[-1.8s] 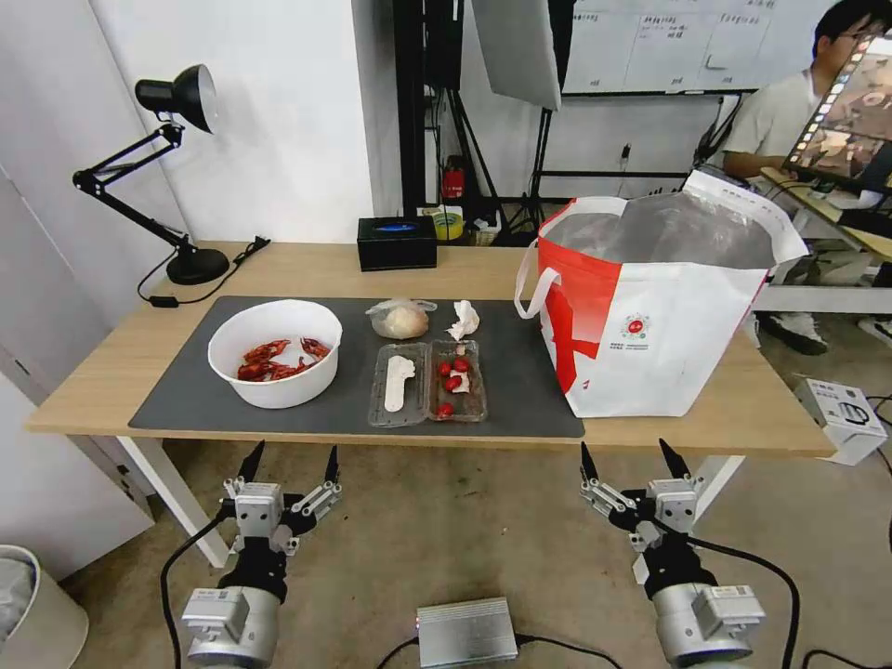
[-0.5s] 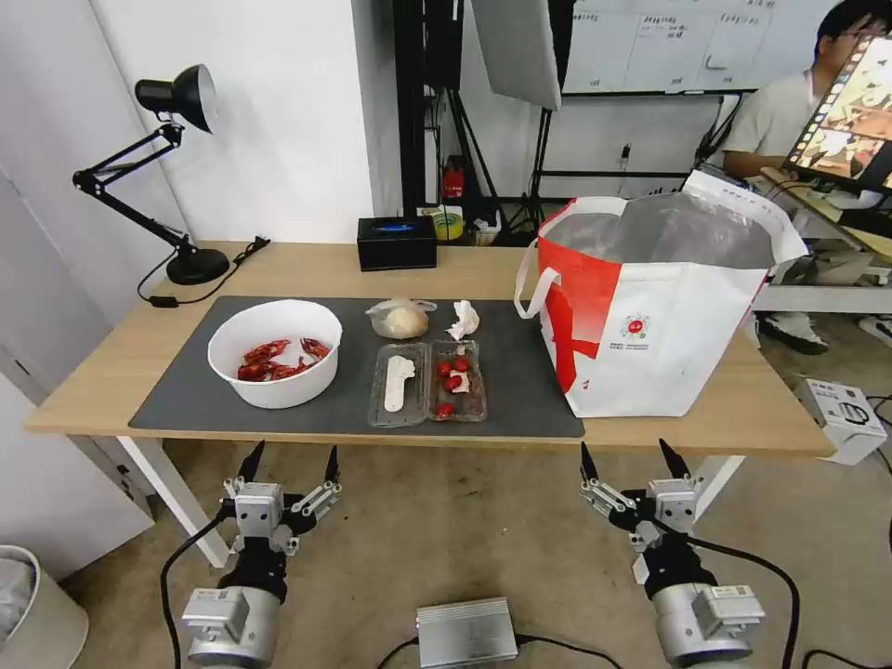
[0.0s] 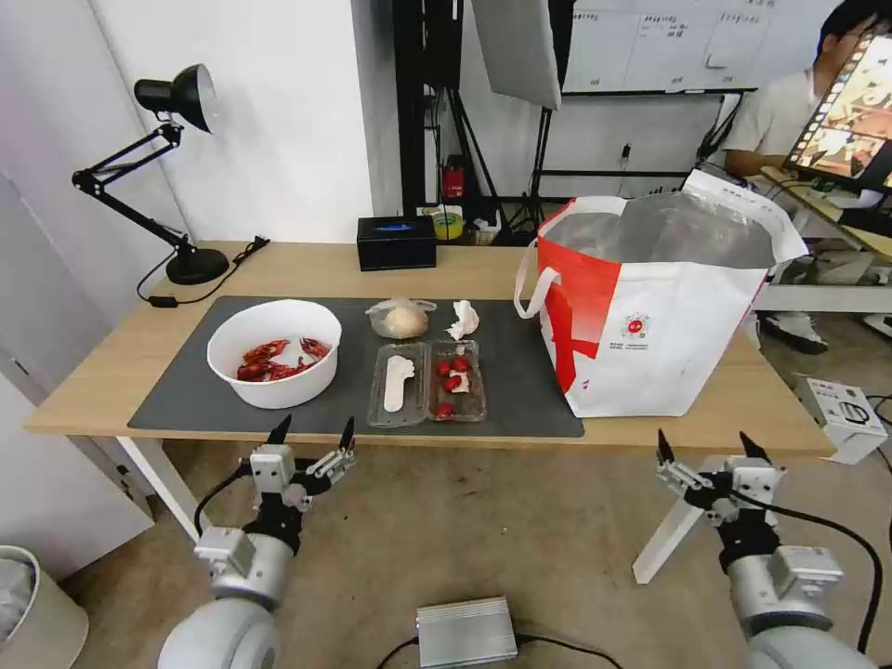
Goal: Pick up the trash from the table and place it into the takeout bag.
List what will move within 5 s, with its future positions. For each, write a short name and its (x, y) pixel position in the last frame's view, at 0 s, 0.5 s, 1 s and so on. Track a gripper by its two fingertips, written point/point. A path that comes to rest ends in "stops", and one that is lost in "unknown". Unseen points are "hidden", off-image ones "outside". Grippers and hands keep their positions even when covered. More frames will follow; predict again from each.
clear plastic clamshell box: (428, 383) (428, 383) (428, 383) (428, 383) (428, 383) (428, 383) (428, 383) (427, 382) (432, 380) (442, 378) (452, 377)
robot's left gripper: (288, 420)/(353, 421) (308, 404)/(368, 407) (352, 410)/(400, 396) (403, 423)/(435, 379) (421, 435)/(448, 387) (415, 438)/(441, 391) (404, 434)/(430, 388) (390, 428)/(413, 382) (401, 413)/(423, 368) (411, 392)/(448, 362) (426, 375)/(475, 371)
robot's right gripper: (740, 437)/(660, 435) (756, 422)/(672, 419) (751, 419)/(667, 417) (748, 424)/(665, 422) (753, 436)/(670, 430) (758, 440)/(676, 433) (756, 442)/(674, 435) (744, 447)/(665, 439) (745, 455)/(666, 446) (737, 453)/(659, 445) (721, 450)/(646, 442)

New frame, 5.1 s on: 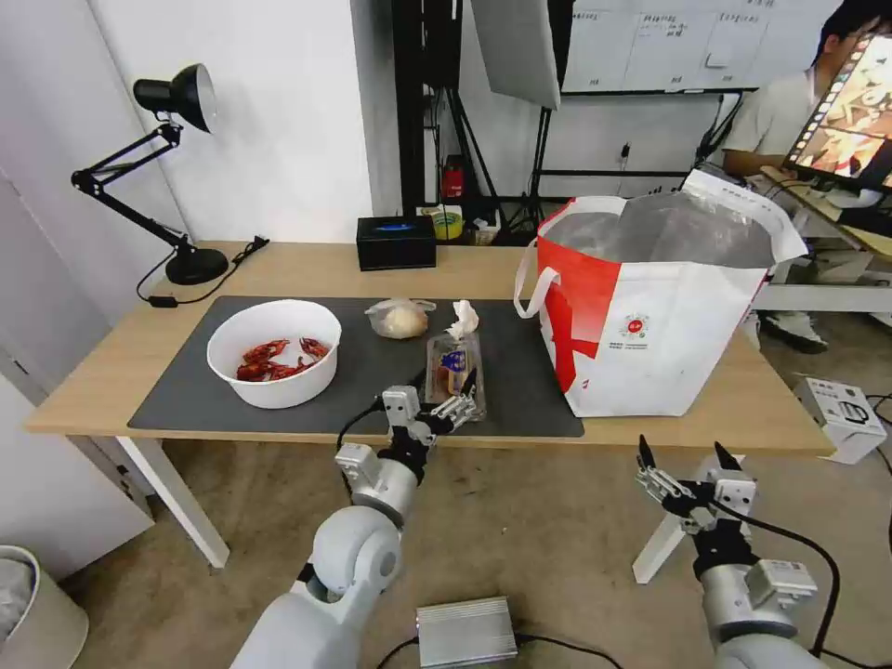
clear plastic clamshell box: (454, 376) (455, 376) (456, 376) (456, 376) (456, 376) (455, 376) (454, 376) (452, 375) (456, 363) (505, 317) (624, 232)
robot's left gripper: (422, 371)/(473, 374) (433, 376)/(456, 385) (450, 381)/(450, 381) (458, 385)/(458, 385) (459, 386)/(459, 386) (455, 387)/(455, 387) (454, 389)/(454, 389) (450, 383)/(455, 387) (373, 367)/(411, 376) (339, 377)/(398, 386) (335, 382)/(393, 389)
robot's right gripper: (708, 442)/(635, 436) (625, 411)/(571, 397) (592, 377)/(557, 348) (531, 371)/(501, 339) (498, 379)/(468, 346) (485, 388)/(458, 354) (469, 388)/(450, 365) (469, 378)/(466, 375) (472, 363)/(472, 362) (504, 329)/(504, 329) (688, 210)/(688, 210)

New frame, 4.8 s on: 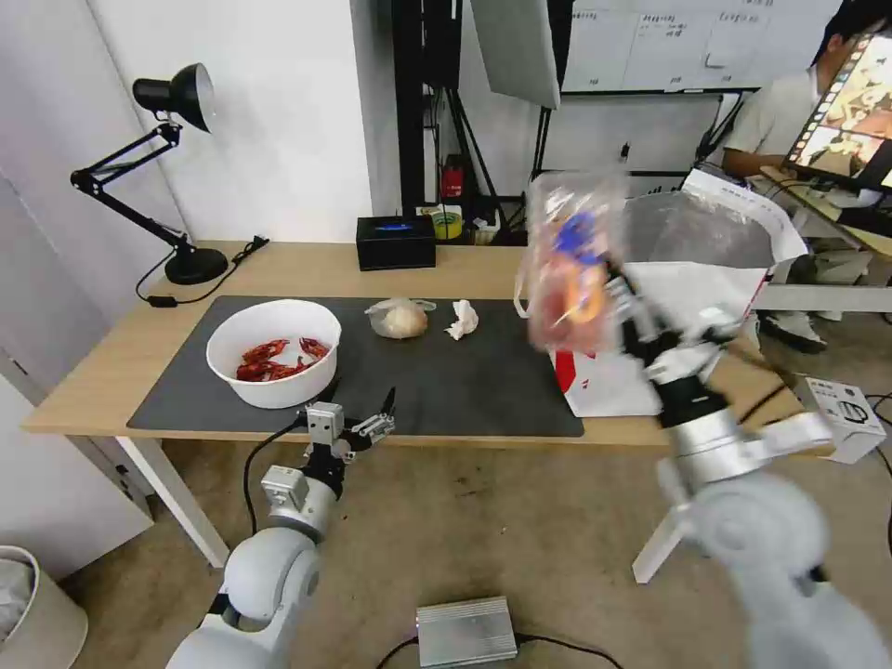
clear plastic clamshell box: (576, 262) (697, 187) (731, 180) (711, 209) hidden hidden hidden hidden hidden hidden hidden
robot's left gripper: (336, 382)/(394, 390) (334, 382)/(392, 390) (330, 385)/(389, 392) (330, 386)/(389, 392) (331, 386)/(389, 392) (324, 383)/(383, 388) (304, 386)/(364, 392) (281, 404)/(342, 410) (282, 404)/(343, 410) (279, 405)/(340, 411) (269, 409)/(330, 414)
robot's right gripper: (608, 258)/(608, 258) (760, 171)/(760, 171) (763, 186)/(763, 186) (739, 208)/(738, 200) (735, 202)/(733, 158) (679, 229)/(631, 219) (663, 345)/(598, 345) (626, 405)/(563, 406) (589, 397)/(531, 399) (519, 354)/(467, 356) (491, 309)/(444, 305)

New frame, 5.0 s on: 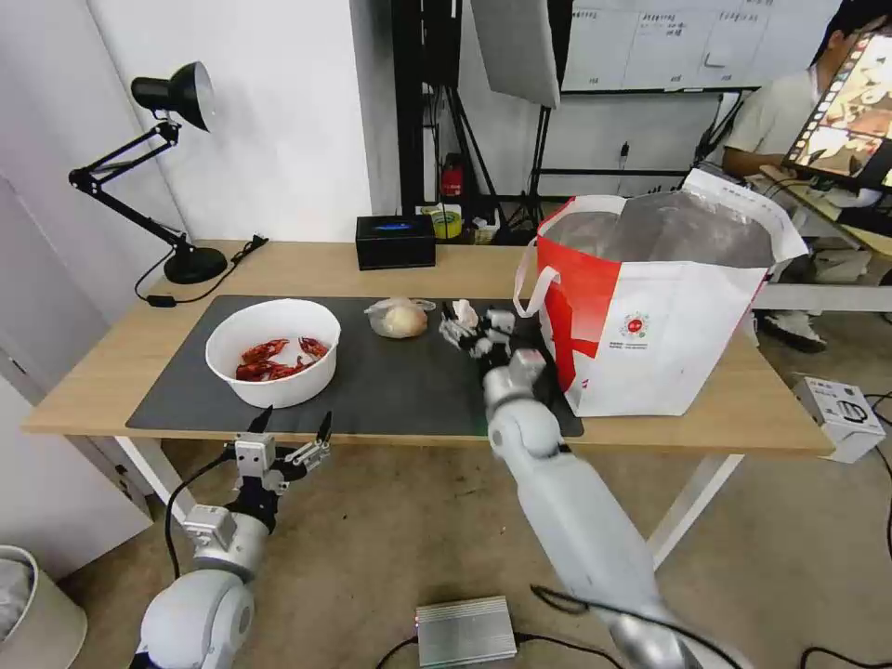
crumpled white tissue: (463, 319) (463, 319) (463, 319) (469, 317) (472, 314) (470, 308) (468, 309) (485, 322) (614, 244) (703, 169) (710, 178)
robot's right gripper: (491, 309)/(444, 305) (488, 290)/(441, 283) (499, 313)/(453, 306) (497, 321)/(462, 316) (484, 321)/(475, 319) (473, 306)/(473, 306) (473, 304)/(473, 304) (486, 315)/(486, 315) (619, 245)/(619, 245) (723, 145)/(723, 145) (713, 191)/(712, 191)

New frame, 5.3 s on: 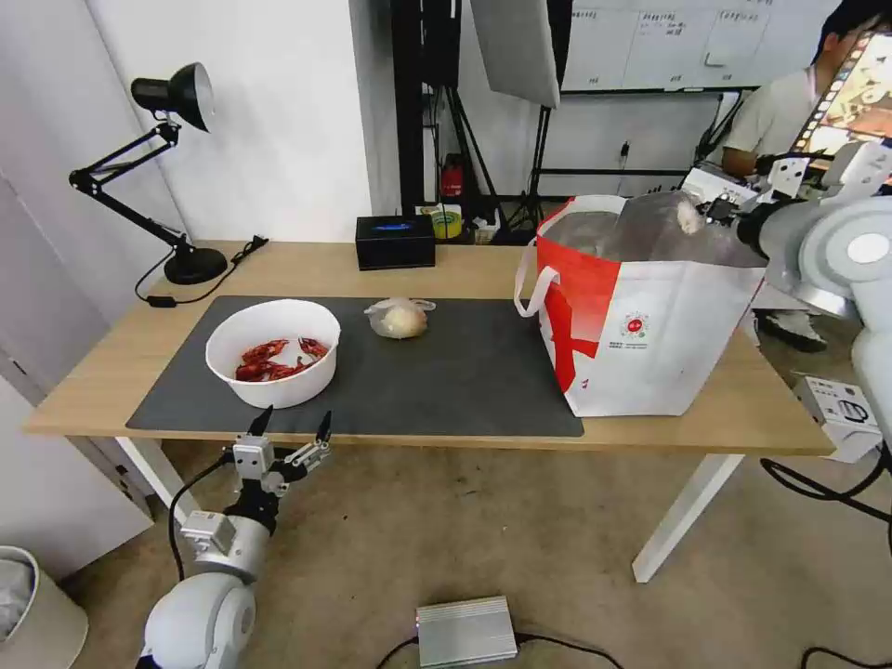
robot's right gripper: (706, 208)/(702, 207) (713, 215)/(680, 203) (685, 166)/(621, 173) (651, 233)/(580, 256) (634, 353)/(566, 360) (624, 412)/(554, 414) (611, 414)/(544, 415) (564, 362)/(501, 368) (519, 315)/(464, 323) (468, 277)/(418, 286) (423, 269)/(375, 279)

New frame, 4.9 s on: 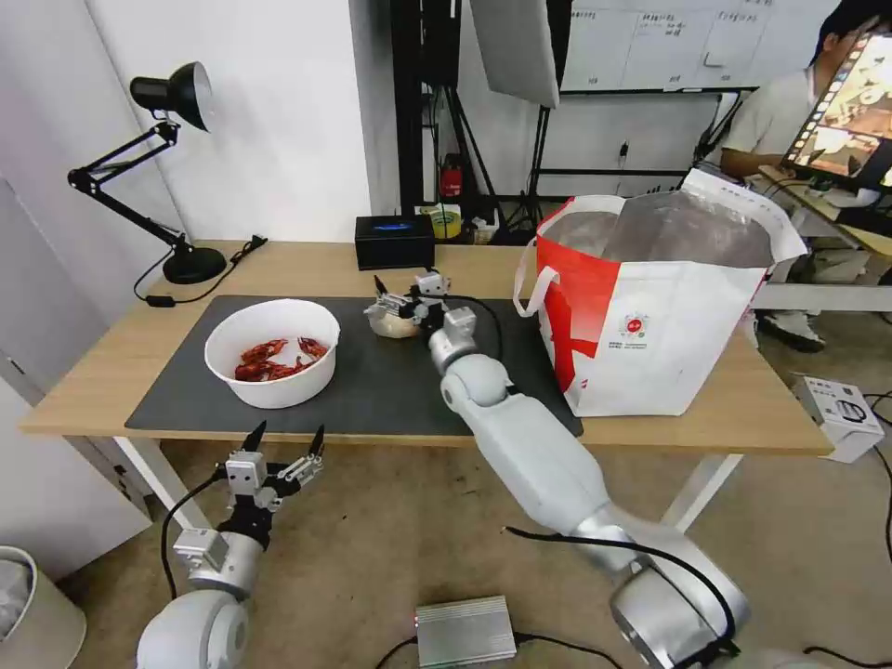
bun in clear plastic bag: (400, 319) (399, 319) (398, 319) (404, 314) (410, 307) (442, 328) (497, 331) (611, 234) (725, 138) (710, 178) (693, 213)
robot's right gripper: (426, 266)/(377, 278) (430, 297)/(385, 305) (428, 311)/(387, 319) (418, 316)/(401, 319) (411, 309)/(409, 309) (446, 327)/(444, 327) (481, 355)/(479, 356) (597, 245)/(595, 246) (734, 139)/(732, 138) (719, 190)/(717, 189) (714, 213)/(690, 201)

